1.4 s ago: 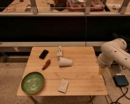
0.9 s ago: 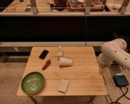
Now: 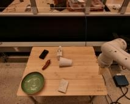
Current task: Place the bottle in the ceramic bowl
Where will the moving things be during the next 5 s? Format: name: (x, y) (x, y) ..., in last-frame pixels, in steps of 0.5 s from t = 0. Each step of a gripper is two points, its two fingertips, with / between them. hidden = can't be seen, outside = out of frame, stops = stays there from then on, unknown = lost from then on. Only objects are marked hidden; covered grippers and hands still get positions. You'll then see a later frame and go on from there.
robot's right gripper: (100, 74)/(96, 62) (100, 74)/(96, 62) (100, 74)/(96, 62) (100, 74)/(96, 62) (95, 71)/(92, 60) (85, 68)/(82, 57) (80, 66)/(78, 55) (75, 61)/(73, 51) (74, 58)/(69, 49) (73, 52)/(65, 45) (72, 50)/(63, 46)

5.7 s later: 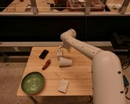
small clear plastic bottle: (60, 53) (60, 53) (60, 53) (60, 53) (60, 53) (60, 53) (60, 53) (59, 53) (58, 53) (55, 55) (52, 58)
white paper cup: (65, 62) (65, 62) (65, 62) (65, 62) (65, 62) (65, 62) (65, 62) (65, 62) (66, 62) (66, 65) (67, 68)
robot's right gripper: (69, 52)/(60, 49) (68, 49)/(58, 48) (65, 44)/(56, 45) (63, 46)/(54, 48) (64, 49)/(55, 50) (63, 49)/(55, 51) (63, 49)/(52, 52) (63, 51)/(52, 53) (60, 53)/(55, 54) (58, 53)/(57, 54) (55, 56)/(54, 56)

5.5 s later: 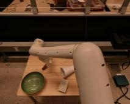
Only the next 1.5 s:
small clear plastic bottle: (49, 60) (47, 70) (44, 79) (42, 82)
robot's right gripper: (47, 61)/(46, 61) (49, 67)/(41, 70) (49, 74)/(37, 80) (43, 77)/(31, 83)

